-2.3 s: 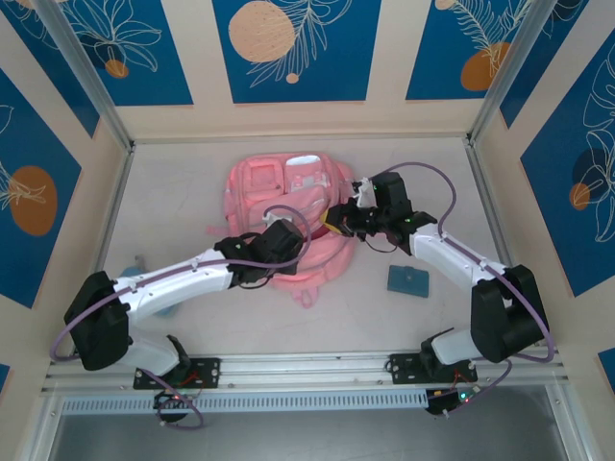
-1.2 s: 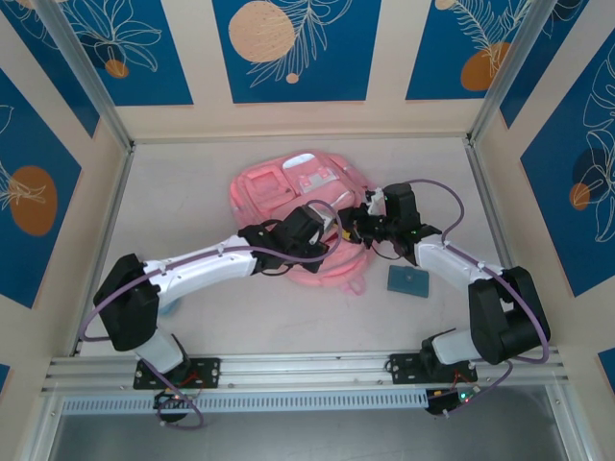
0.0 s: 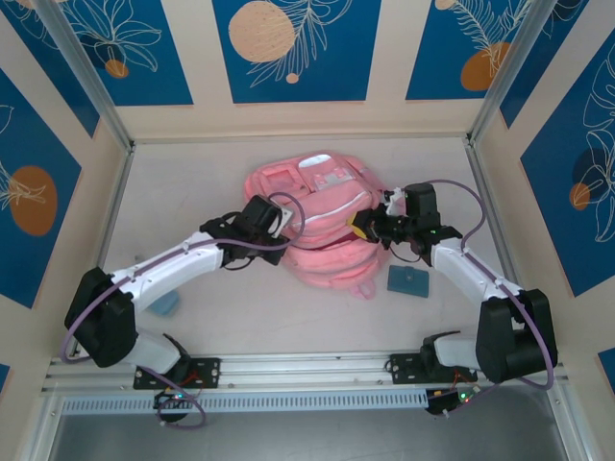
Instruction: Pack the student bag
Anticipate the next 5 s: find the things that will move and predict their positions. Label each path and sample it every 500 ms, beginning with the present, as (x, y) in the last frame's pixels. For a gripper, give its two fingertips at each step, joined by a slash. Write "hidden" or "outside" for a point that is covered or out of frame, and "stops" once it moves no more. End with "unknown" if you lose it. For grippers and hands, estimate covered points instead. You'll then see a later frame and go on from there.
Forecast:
pink backpack: (318, 219) (321, 219) (312, 216) (294, 211) stops
light blue pencil case: (150, 291) (150, 291) (150, 291) (150, 291) (151, 290) (159, 284) (186, 271) (221, 262) (243, 243) (246, 237) (277, 217)
robot's left gripper: (279, 245)/(279, 245) (269, 230)/(269, 230) (233, 218)/(260, 221) (146, 271)/(180, 254) (129, 302)/(156, 276) (146, 296)/(166, 275) (179, 276)/(197, 263) (220, 265)/(235, 254) (244, 248)/(258, 237) (247, 245)/(261, 232) (230, 228)/(257, 210)
robot's right gripper: (350, 222)/(351, 224) (350, 220)/(351, 221) (339, 220)/(340, 221) (317, 218)/(318, 219) (316, 218)/(317, 220) (315, 219)/(317, 220) (316, 223)/(323, 229) (319, 237)/(342, 242) (258, 271)/(280, 258) (252, 260)/(266, 252) (280, 245)/(293, 240)

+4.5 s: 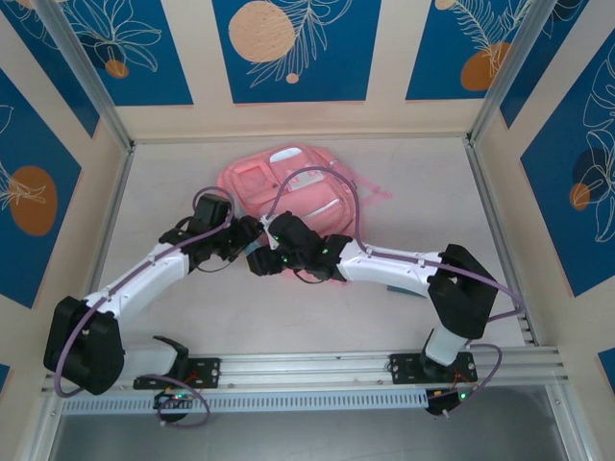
light blue pencil case: (246, 237) (277, 217) (345, 198) (377, 195) (381, 200) (380, 206) (346, 210) (312, 214) hidden (286, 227) (287, 224)
robot's left gripper: (247, 245)/(261, 232) (230, 227)/(257, 210) (264, 219)/(294, 224) (306, 219)/(322, 232) (307, 222)/(319, 233) (307, 212)/(308, 213) (302, 189)/(302, 189) (305, 189)/(306, 189) (304, 188)/(304, 188) stops
robot's right gripper: (252, 259)/(266, 252) (281, 244)/(293, 240) (347, 208)/(358, 210) (373, 215)/(384, 220) (376, 218)/(387, 223) (375, 223)/(385, 228) (355, 229)/(362, 236) (314, 220)/(320, 228) (284, 222)/(289, 230) (288, 232)/(292, 237) (282, 231)/(287, 236)

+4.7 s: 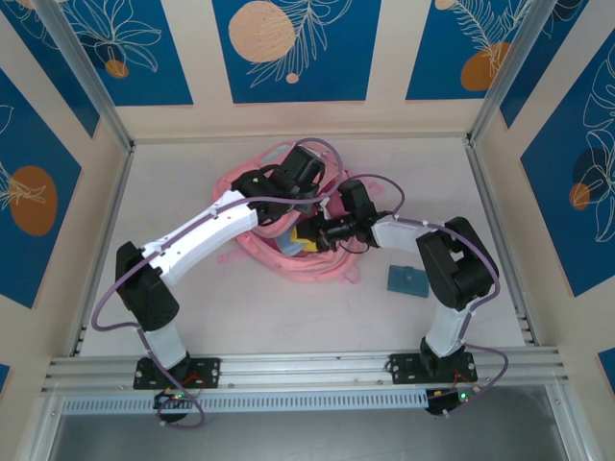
robot's left gripper: (299, 188)/(300, 188) (299, 187)/(299, 188) (300, 188)/(300, 188) (301, 189)/(301, 189) (301, 188)/(301, 188) (299, 191)/(311, 194) (254, 204)/(283, 205) (223, 237)/(245, 238) (234, 237)/(244, 240) (242, 234)/(251, 238) (247, 234)/(251, 236)
robot's right gripper: (291, 239)/(295, 244) (279, 228)/(285, 234) (292, 224)/(303, 234) (294, 233)/(301, 238) (284, 224)/(288, 227) (326, 242)/(338, 251) (349, 233)/(369, 244) (324, 226)/(348, 235) (318, 228)/(342, 237) (318, 228)/(342, 237) (318, 235)/(342, 244)

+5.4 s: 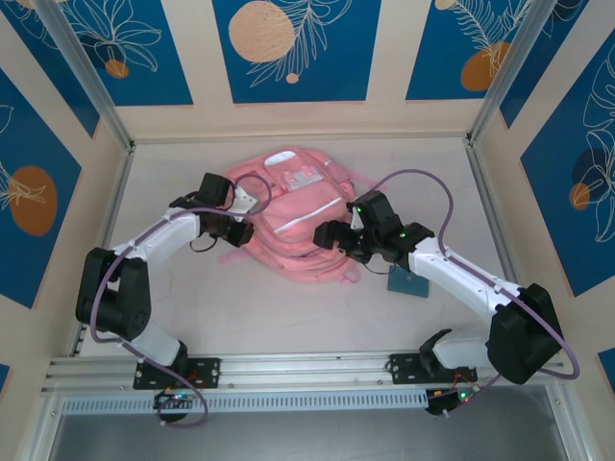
pink backpack: (292, 213) (291, 215) (290, 215) (290, 215) (291, 215) (290, 215) (289, 215) (290, 213) (301, 206) (305, 202) (311, 202)
robot's left gripper: (250, 235)/(250, 236) (258, 244)/(258, 244) (245, 244)/(257, 249) (248, 242)/(257, 246) (253, 243)/(253, 243) (252, 245)/(252, 245) (267, 260)/(267, 260) (233, 238)/(253, 240) (236, 224)/(255, 213) (255, 218)/(258, 214) (274, 222)/(274, 222)
robot's right gripper: (316, 240)/(340, 248) (311, 254)/(333, 264) (309, 253)/(329, 264) (309, 253)/(329, 264) (309, 253)/(329, 264) (308, 254)/(327, 264) (308, 254)/(327, 264) (315, 249)/(334, 258) (350, 223)/(370, 234) (354, 223)/(374, 233) (321, 243)/(341, 245)

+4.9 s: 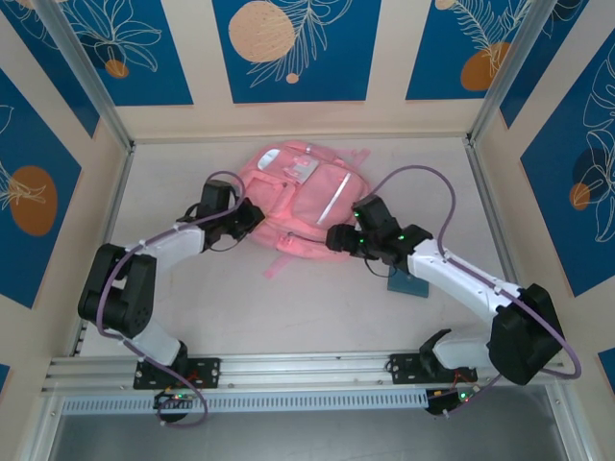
pink backpack: (307, 202) (327, 205) (335, 206) (335, 206) (335, 207) (334, 208) (333, 208) (332, 208) (332, 208) (326, 210) (300, 210)
robot's left gripper: (265, 218)/(265, 218) (295, 233)/(295, 233) (295, 233)/(295, 233) (295, 232)/(295, 232) (295, 232)/(295, 232) (289, 231)/(289, 231) (288, 231)/(288, 231) (288, 231)/(288, 231) (287, 231)/(287, 231) (277, 228)/(277, 228) (240, 235)/(255, 225)
robot's right gripper: (332, 239)/(354, 243) (311, 252)/(327, 252) (324, 251)/(333, 251) (322, 251)/(335, 250) (335, 253)/(338, 252) (353, 260)/(366, 259) (339, 259)/(352, 258) (339, 263)/(349, 264) (348, 262)/(349, 262) (357, 260)/(358, 260) (303, 258)/(303, 258)

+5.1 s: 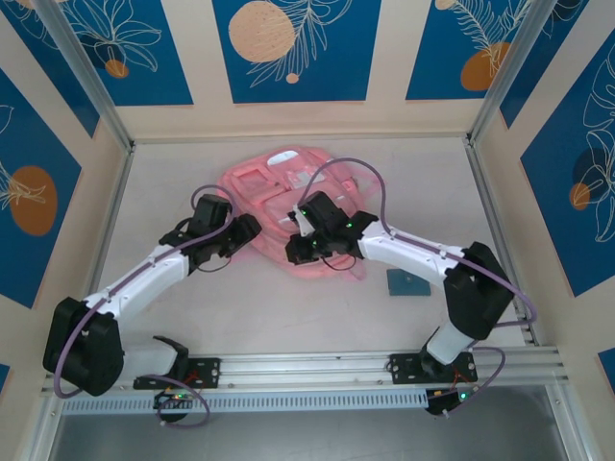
pink backpack: (294, 210) (291, 210) (290, 211) (289, 213) (281, 218) (275, 217) (276, 217) (274, 217) (267, 218) (260, 220) (254, 221)
robot's left gripper: (242, 240)/(257, 228) (257, 234)/(266, 225) (263, 231)/(264, 230) (257, 233)/(258, 232) (221, 245)/(237, 232) (225, 251)/(237, 239) (239, 247)/(242, 243) (237, 246)/(237, 245) (218, 252)/(230, 243) (217, 254)/(231, 243) (227, 252)/(229, 251)
robot's right gripper: (290, 255)/(291, 254) (280, 255)/(281, 255) (291, 258)/(292, 258) (333, 248)/(334, 248) (287, 260)/(287, 260) (256, 260)/(257, 260) (259, 261)/(259, 261) (299, 257)/(299, 257) (292, 255)/(293, 255) (258, 263)/(259, 262) (267, 264)/(267, 264)

